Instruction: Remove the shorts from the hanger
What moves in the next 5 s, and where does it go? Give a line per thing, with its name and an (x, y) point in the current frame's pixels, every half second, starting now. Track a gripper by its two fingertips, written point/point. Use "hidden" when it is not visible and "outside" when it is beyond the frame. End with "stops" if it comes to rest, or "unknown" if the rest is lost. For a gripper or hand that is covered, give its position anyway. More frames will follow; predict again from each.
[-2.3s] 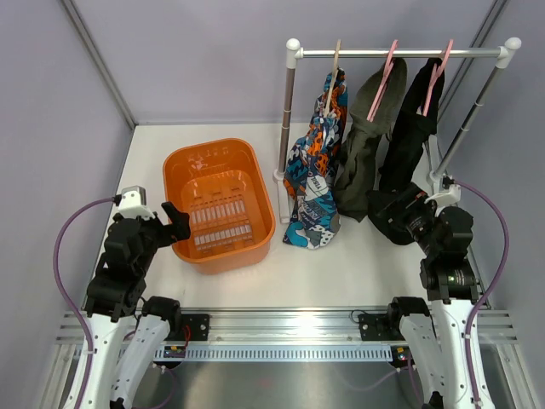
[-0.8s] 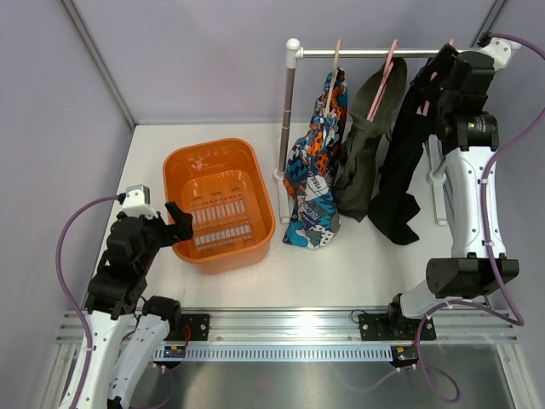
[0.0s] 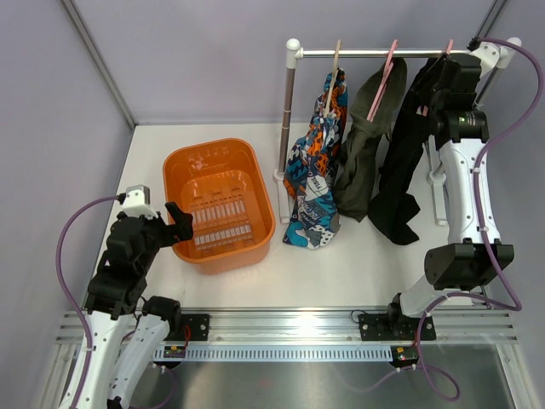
black shorts: (404, 155) (402, 157) (401, 158) (406, 166) (406, 194) (380, 221) (343, 241) (331, 249) (320, 249) (315, 248) (314, 248)
pink plastic hanger: (427, 99) (427, 100) (427, 101) (436, 114) (438, 148) (411, 184) (370, 205) (330, 197) (307, 190) (301, 187) (299, 186)
robot's left gripper: (160, 220)/(190, 215) (160, 220)/(191, 215) (161, 220)/(191, 215) (161, 220)/(192, 215) (162, 220)/(193, 215) (173, 216)/(203, 216) (166, 185)/(197, 189) (185, 171)/(213, 174) (224, 178)/(251, 186) (243, 183)/(272, 192) (251, 184)/(279, 192)
robot's right gripper: (422, 82)/(439, 93) (425, 87)/(435, 94) (433, 90)/(434, 90) (445, 103)/(447, 103) (432, 144)/(433, 145) (410, 192)/(411, 191) (373, 206)/(374, 206) (341, 196)/(341, 195) (306, 194)/(307, 194) (304, 189)/(305, 189) (300, 190)/(301, 190)

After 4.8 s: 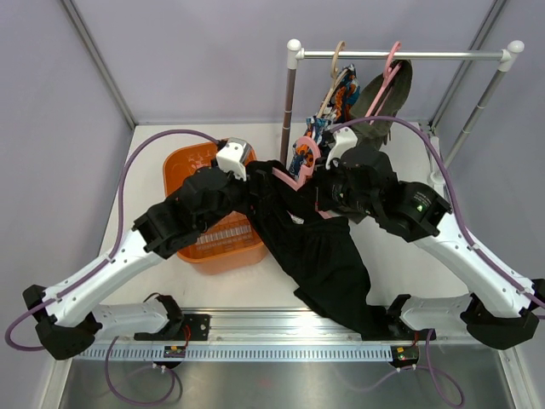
black shorts: (313, 248) (314, 248) (318, 245) (324, 242) (328, 244) (331, 253) (333, 272) (262, 191) (204, 168) (208, 170) (230, 214)
pink plastic hanger: (300, 186) (299, 186) (307, 188) (321, 189) (328, 185) (344, 162) (378, 140) (416, 140) (426, 148) (427, 154) (435, 164)
robot's left gripper: (249, 183)/(277, 192) (257, 185)/(272, 189) (261, 172)/(262, 172) (255, 163)/(255, 163) (258, 163)/(258, 163) (301, 209)/(301, 209) (326, 251)/(326, 251) (206, 85)/(207, 85) (138, 42)/(138, 42) (161, 45)/(161, 45) (225, 211)/(225, 211)
robot's right gripper: (301, 191)/(302, 191) (301, 190)/(302, 190) (306, 196)/(307, 196) (326, 197)/(327, 197) (333, 197)/(333, 197) (346, 160)/(347, 160) (380, 128)/(381, 128) (417, 131)/(419, 131) (427, 139)/(428, 140) (426, 144)/(428, 144) (436, 155)/(437, 155)

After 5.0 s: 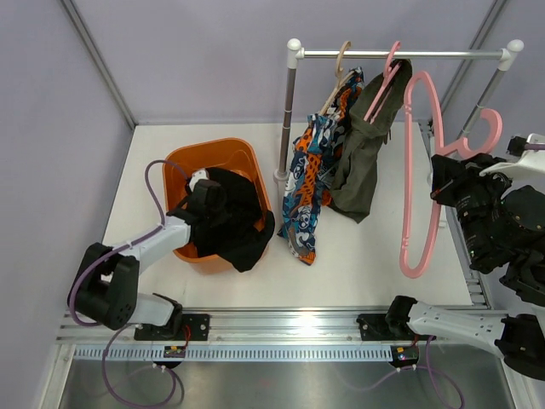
pink plastic hanger: (436, 164) (433, 167) (437, 149) (430, 119) (430, 100) (429, 99) (433, 104) (436, 106) (431, 104) (433, 105) (437, 104)
robot's left gripper: (225, 213)/(227, 212) (217, 195)/(240, 182) (203, 179)/(229, 169) (190, 189)/(218, 185) (185, 197)/(215, 195) (185, 204)/(215, 203) stops
robot's right gripper: (436, 155)/(437, 156) (433, 157)/(435, 157) (441, 135)/(443, 135) (431, 96)/(432, 97) (435, 91)/(436, 91) (434, 87)/(435, 87) (437, 94)/(438, 95) (432, 106)/(445, 114) (448, 100)/(467, 112) (382, 88)/(401, 95) (372, 91)/(389, 98)

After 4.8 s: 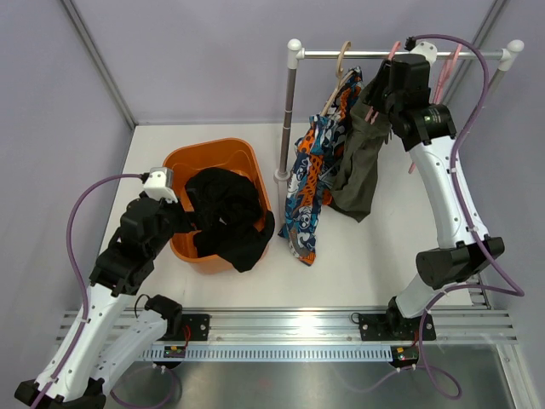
olive green shorts: (365, 141) (364, 142) (363, 140) (366, 147) (379, 176) (382, 235) (385, 255) (384, 256) (384, 256) (378, 241) (377, 236)
pink plastic hanger: (376, 99) (376, 99) (376, 97) (383, 103) (402, 125) (401, 186) (400, 209) (399, 209) (399, 209) (399, 198) (396, 193)
robot's left gripper: (182, 205)/(213, 204) (181, 205)/(212, 205) (181, 206)/(211, 205) (180, 206)/(211, 205) (182, 205)/(212, 205) (228, 187)/(260, 197) (321, 166)/(356, 183) (342, 180)/(372, 197) (356, 189)/(370, 197) (355, 164)/(355, 164) (353, 151)/(353, 151)
robot's right gripper: (370, 92)/(388, 98) (380, 86)/(390, 90) (383, 84)/(387, 86) (390, 91)/(393, 92) (400, 110)/(403, 111) (391, 186)/(394, 186) (393, 207)/(396, 207) (391, 206)/(394, 206) (391, 206)/(394, 206) (393, 201)/(396, 201) (394, 199)/(398, 199)

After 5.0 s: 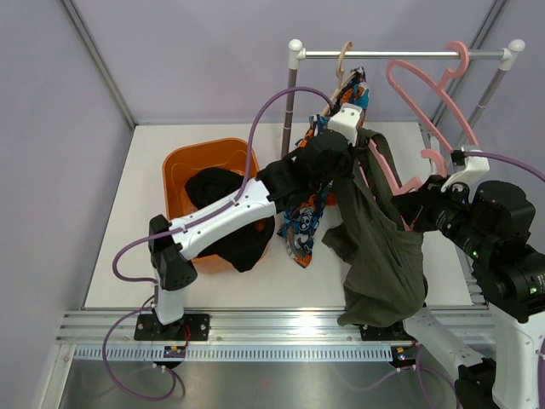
olive green shorts: (377, 235) (375, 235) (377, 239) (380, 241) (381, 248) (354, 272) (284, 222) (168, 140) (194, 138) (228, 164) (222, 191)
pink plastic hanger: (396, 193) (391, 192) (391, 191) (397, 189) (400, 182) (403, 162) (406, 147) (405, 145) (406, 146) (408, 154) (402, 151)
robot's left gripper: (352, 151)/(352, 151) (340, 142)/(340, 142) (336, 131)/(336, 131) (344, 136)/(344, 136) (343, 159)/(343, 159) (364, 222)/(364, 222) (291, 160)/(291, 160) (96, 20)/(96, 20) (185, 24)/(185, 24) (189, 132)/(189, 132) (203, 181)/(210, 179)
robot's right gripper: (394, 199)/(397, 199) (391, 200)/(394, 200) (392, 203)/(395, 202) (395, 203)/(398, 202) (403, 197)/(406, 197) (401, 160)/(404, 160) (405, 138)/(408, 139) (404, 135)/(407, 136) (403, 136)/(406, 137) (407, 145)/(411, 145) (398, 142)/(402, 143)

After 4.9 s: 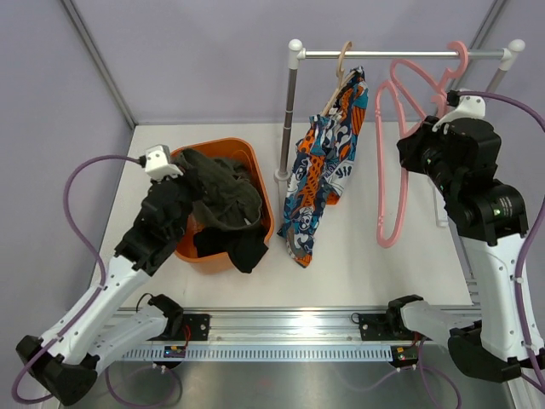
olive green shorts: (221, 189) (223, 201) (220, 204) stops
pink plastic hanger: (402, 156) (401, 129) (398, 109) (396, 104) (395, 104) (394, 101) (403, 100) (404, 98) (405, 102) stops
robot's left gripper: (195, 170)/(196, 170) (208, 192)/(236, 185) (196, 185)/(225, 181) (186, 170)/(212, 162) (192, 170)/(218, 163) (194, 174)/(222, 169) (196, 173)/(224, 169) (200, 171)/(229, 168) (207, 171)/(236, 170) (207, 171)/(238, 173) (196, 168)/(229, 171)
robot's right gripper: (401, 143)/(404, 143) (395, 117)/(398, 118) (393, 101)/(396, 101) (391, 94)/(394, 95) (391, 94)/(394, 95) (388, 88)/(391, 88) (399, 90)/(402, 90) (402, 89)/(405, 89) (394, 97)/(412, 102) (412, 102)/(440, 111) (346, 97)/(371, 103)

